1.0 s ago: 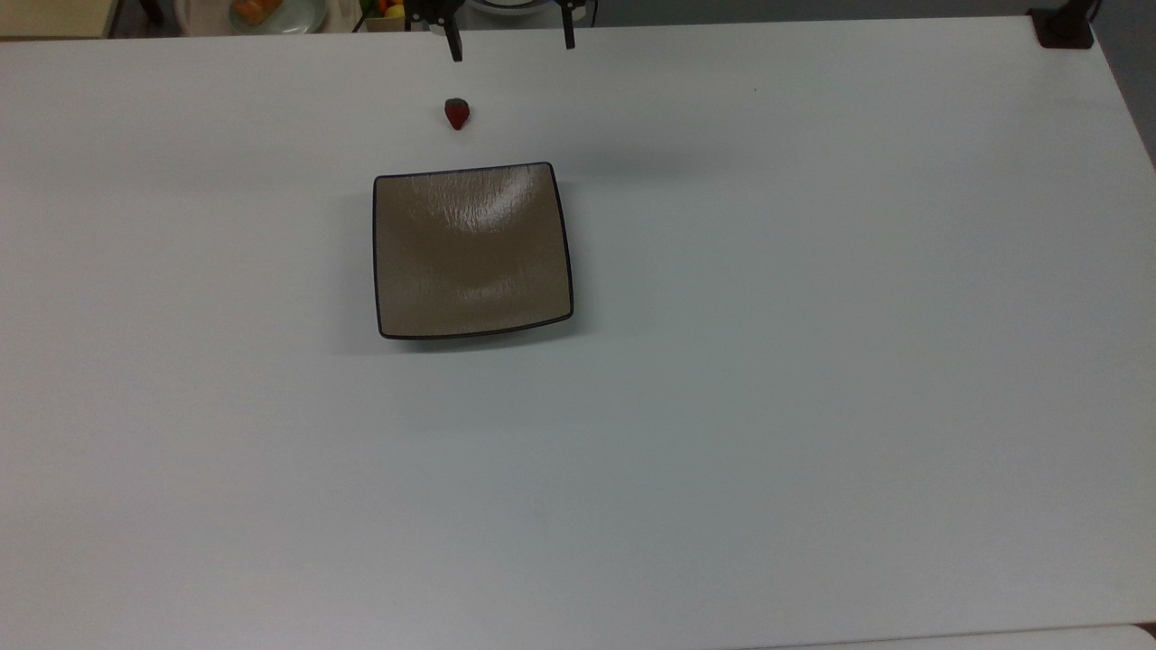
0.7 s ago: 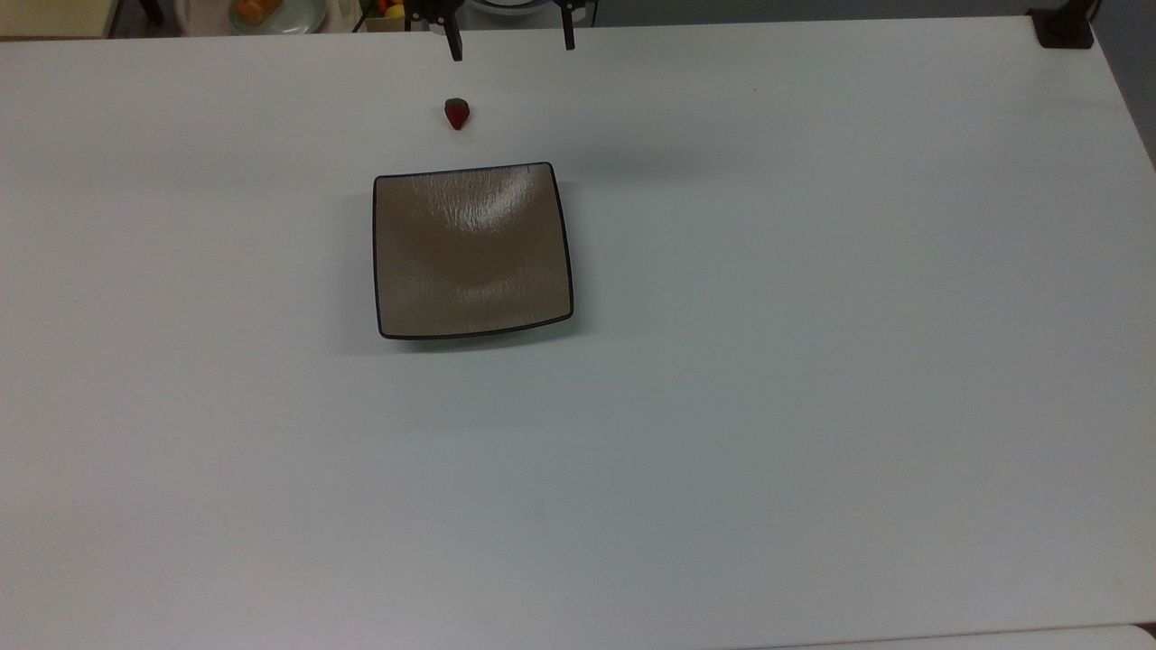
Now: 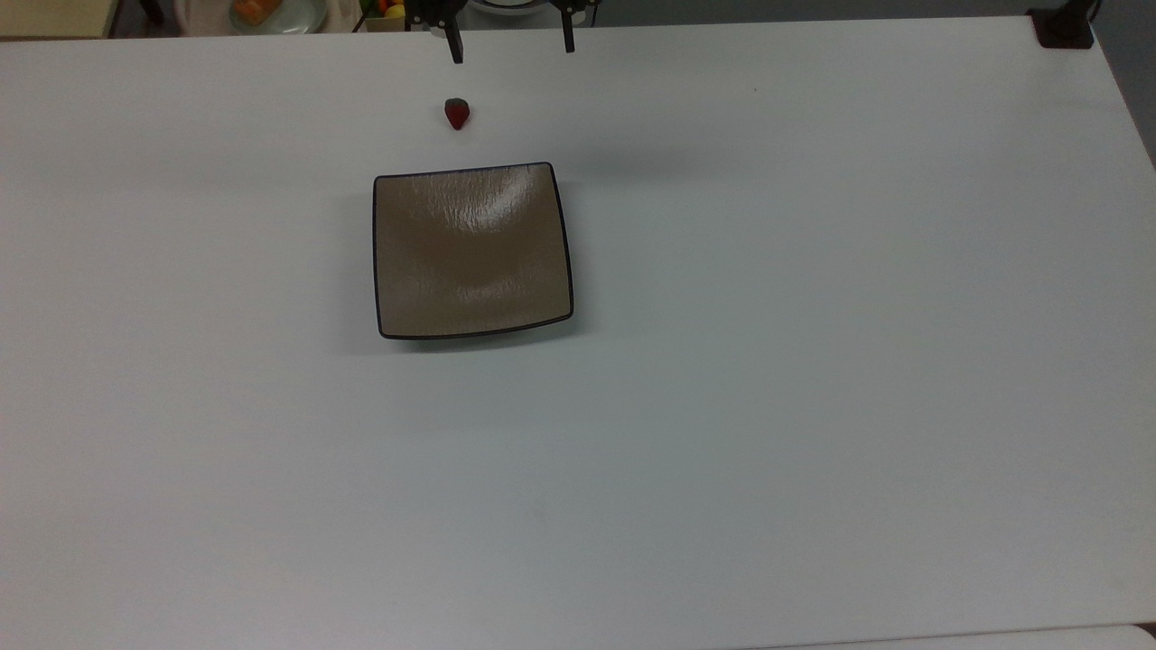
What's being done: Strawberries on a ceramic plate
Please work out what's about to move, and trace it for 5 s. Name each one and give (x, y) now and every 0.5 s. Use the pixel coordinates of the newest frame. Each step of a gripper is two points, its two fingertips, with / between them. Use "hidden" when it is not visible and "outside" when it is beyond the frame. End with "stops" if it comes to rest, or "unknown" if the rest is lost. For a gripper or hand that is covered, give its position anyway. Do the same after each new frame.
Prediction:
gripper: (461, 40)/(564, 30) (462, 53)/(560, 41) (448, 16)/outside (442, 30)/outside (427, 74)/(497, 46) (427, 124)/(487, 100) (430, 142)/(476, 122) (445, 137)/(464, 129) (445, 136)/(462, 130) (443, 132)/(460, 125) (437, 124)/(455, 117)

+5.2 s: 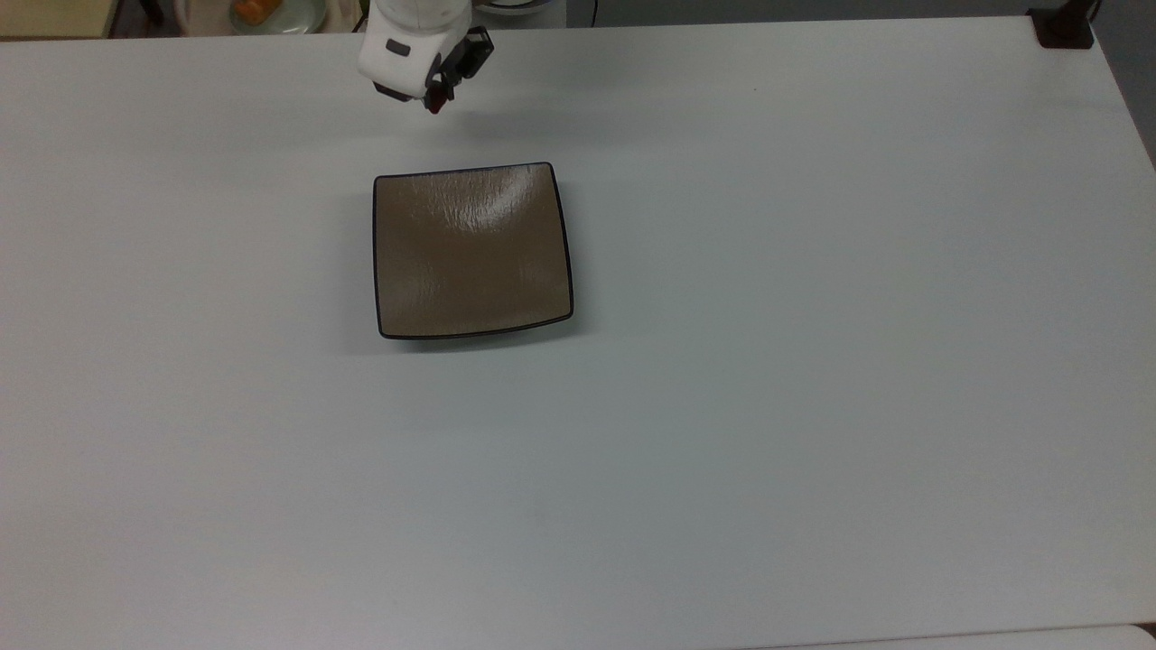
red strawberry: (435, 97) (424, 97) (421, 136) (432, 198) (454, 233) (479, 255) (481, 261) (479, 251) (479, 232) stops
gripper: (429, 111)/(448, 105) (416, 99)/(436, 93) (410, 136)/(432, 131) (422, 199)/(443, 194) (443, 237)/(463, 234) (472, 263)/(491, 260) (473, 268)/(494, 265) (460, 264)/(500, 256) (443, 248)/(504, 232) (439, 201)/(521, 184) (440, 69)/(538, 57)

